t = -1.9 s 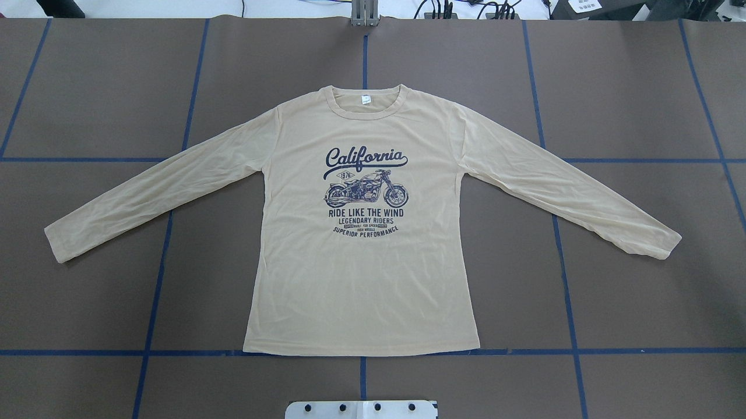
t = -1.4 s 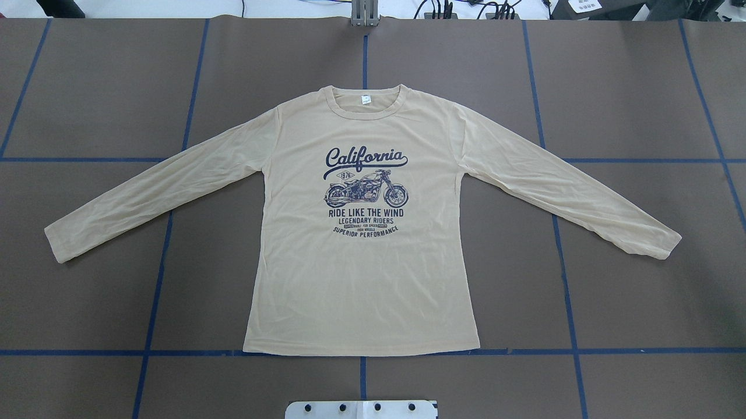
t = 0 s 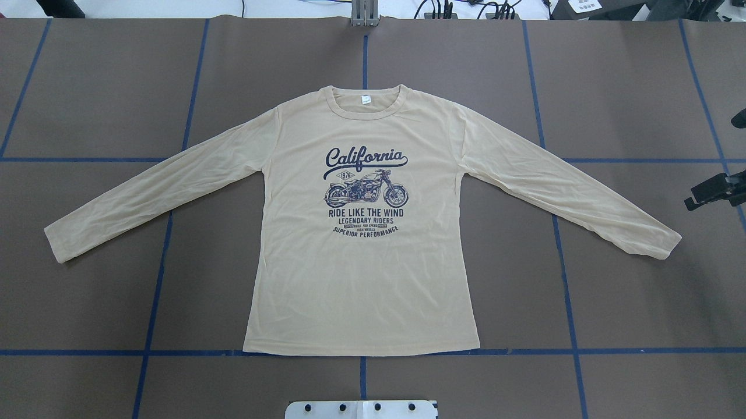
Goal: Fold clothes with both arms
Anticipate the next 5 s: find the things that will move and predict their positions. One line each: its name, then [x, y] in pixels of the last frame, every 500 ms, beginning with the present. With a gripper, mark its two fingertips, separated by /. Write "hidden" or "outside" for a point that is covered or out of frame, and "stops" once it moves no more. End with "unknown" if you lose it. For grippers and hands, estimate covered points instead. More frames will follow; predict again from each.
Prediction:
cream long-sleeve printed shirt: [362, 214] [362, 214] [362, 214] [362, 214] [362, 214] [362, 213] [355, 212] [340, 214] [334, 216] stops
robot's right gripper: [686, 208]/[726, 205] [673, 219]/[712, 218] [657, 232]/[691, 238] [665, 239]/[694, 244] [668, 236]/[676, 238] [671, 210]/[671, 210] [599, 155]/[599, 155] [443, 107]/[443, 108] [316, 85]/[317, 85] [253, 103]/[265, 106] [217, 94]/[262, 109]

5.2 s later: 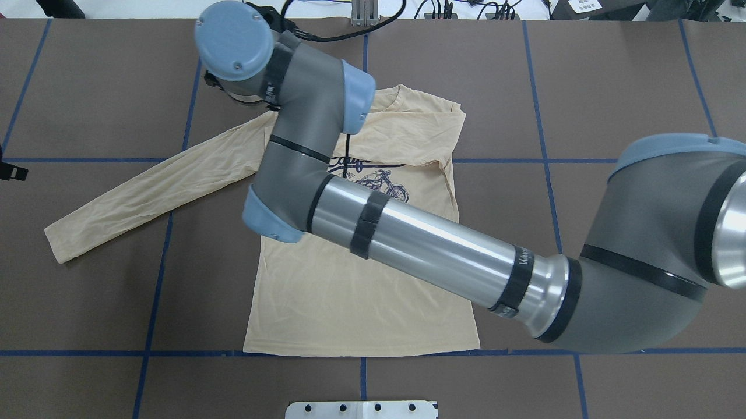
cream long-sleeve printed shirt: [333, 216] [333, 216] [333, 216] [335, 216] [339, 216] [343, 215] [354, 217] [361, 220] stops
robot's left gripper: outside/[21, 173] [28, 211]/[58, 219] [41, 226]/[61, 231] [46, 231]/[57, 234] [58, 232]/[58, 232] [144, 172]/[144, 172] [271, 85]/[271, 85] [393, 77]/[393, 77] [446, 85]/[447, 85] [445, 93]/[465, 84] [383, 117]/[428, 97]
robot's right gripper: [233, 93]/[280, 111] [330, 100]/[374, 120] [366, 105]/[410, 123] [368, 104]/[412, 122] [384, 98]/[427, 117] [486, 109]/[530, 121] [585, 122]/[631, 123] [633, 129]/[680, 128] [636, 131]/[684, 130] [628, 133]/[673, 134] [547, 160]/[586, 173]

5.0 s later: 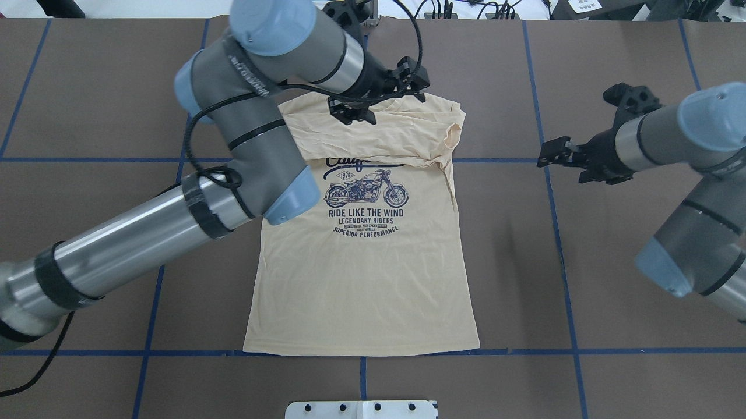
robot's left gripper: [378, 118]/[423, 98] [271, 135]/[312, 123] [240, 135]/[281, 125] [239, 136]/[280, 125] [239, 136]/[280, 125] [238, 136]/[280, 125] [216, 154]/[257, 143] [202, 252]/[243, 236] [227, 330]/[260, 317] [235, 346]/[259, 336] [235, 348]/[257, 340]
robot's right gripper: [542, 162]/[581, 176] [458, 246]/[495, 269] [442, 315]/[478, 341] [452, 325]/[487, 350] [457, 327]/[486, 348] [466, 333]/[478, 341] [470, 340]/[471, 340] [475, 343]/[476, 344] stops

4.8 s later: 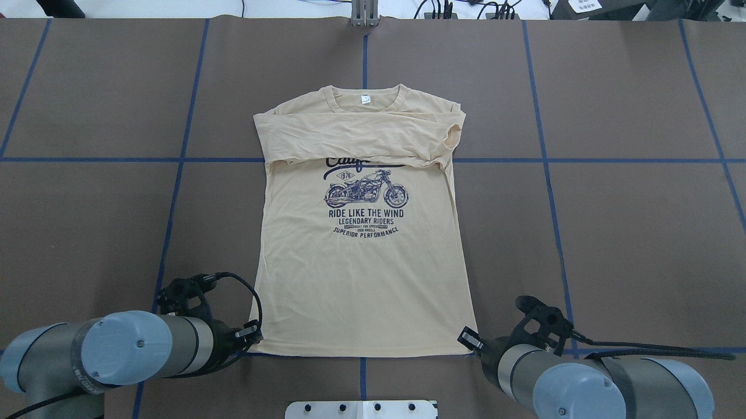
cream long-sleeve printed shirt: [362, 223] [362, 223] [362, 223] [362, 223] [362, 225] [363, 234] [365, 241] [364, 212] [363, 185] [362, 177] [361, 174]
robot's left gripper: [235, 347]/[257, 338] [237, 350]/[257, 341] [237, 353]/[257, 345] [240, 353]/[255, 347] [251, 349]/[251, 349] [249, 357]/[249, 357] [241, 354]/[242, 354] [249, 252]/[249, 252] [249, 175]/[249, 175] [242, 144]/[242, 144] [244, 135]/[245, 135]
robot's right gripper: [474, 344]/[475, 344] [475, 344]/[475, 344] [474, 344]/[475, 344] [474, 344]/[475, 344] [473, 344]/[474, 344] [474, 350]/[475, 350] [496, 332]/[497, 333] [486, 237]/[486, 238] [477, 164]/[478, 165] [478, 134]/[479, 134] [468, 125]/[469, 125]

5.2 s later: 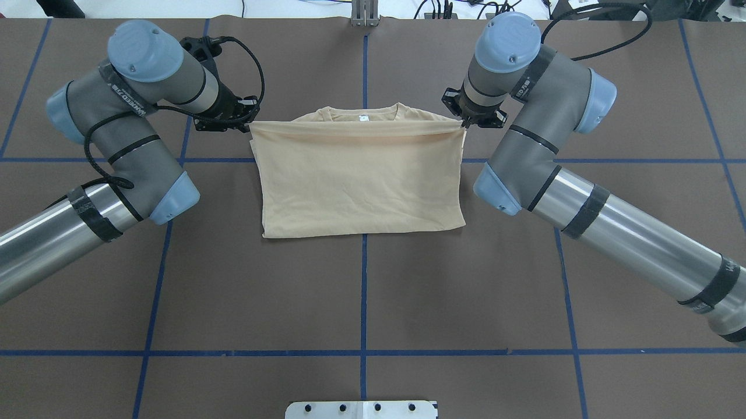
cream long-sleeve printed shirt: [360, 173] [361, 172] [361, 173] [361, 173] [361, 173] [361, 173] [361, 173] [361, 173] [362, 174] [367, 181] [408, 243]
robot's left gripper: [247, 130]/[247, 130] [256, 127]/[257, 127] [260, 130]/[260, 130] [252, 130]/[265, 126] [247, 122]/[262, 118] [222, 132]/[255, 123] [211, 125]/[250, 114] [207, 125]/[247, 114] [207, 125]/[246, 115] [209, 125]/[248, 113] [216, 133]/[256, 120]
robot's right gripper: [466, 124]/[467, 124] [466, 123]/[466, 123] [462, 121]/[463, 122] [446, 111]/[470, 121] [452, 117]/[483, 135] [455, 163]/[485, 188] [447, 191]/[473, 216] [452, 204]/[475, 225] [460, 216]/[462, 218] [471, 240]/[472, 240] [486, 362]/[487, 362]

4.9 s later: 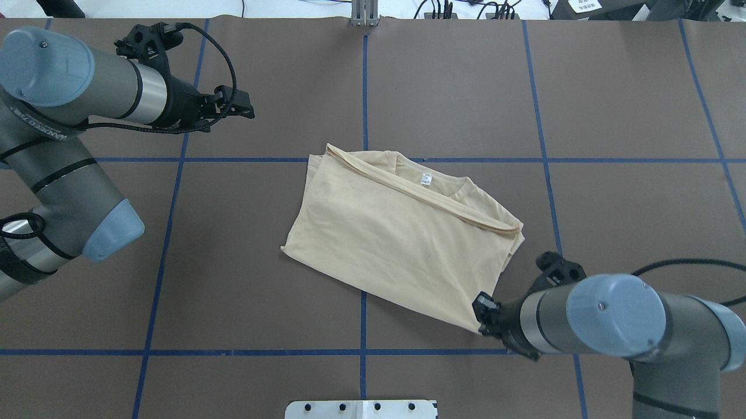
cream long-sleeve printed shirt: [403, 233] [422, 279] [434, 308] [434, 308] [434, 308] [434, 308] [434, 308] [434, 308] [434, 308] [415, 293] [391, 268]
robot's left gripper: [213, 128]/[253, 116] [234, 164]/[273, 148] [266, 218]/[304, 199] [288, 272]/[325, 254] [277, 290]/[310, 274] [288, 313]/[315, 302] [292, 310]/[316, 300] [296, 303]/[319, 294] [304, 300]/[319, 295] [301, 260]/[302, 259] [302, 162]/[303, 162]
robot's right gripper: [484, 329]/[484, 329] outside [487, 374]/[521, 400] [492, 246]/[529, 279] [499, 203]/[537, 234] [503, 195]/[541, 224] [504, 195]/[542, 224] [505, 195]/[542, 224] [505, 196]/[542, 225] [504, 196]/[542, 225] [496, 198]/[534, 227]

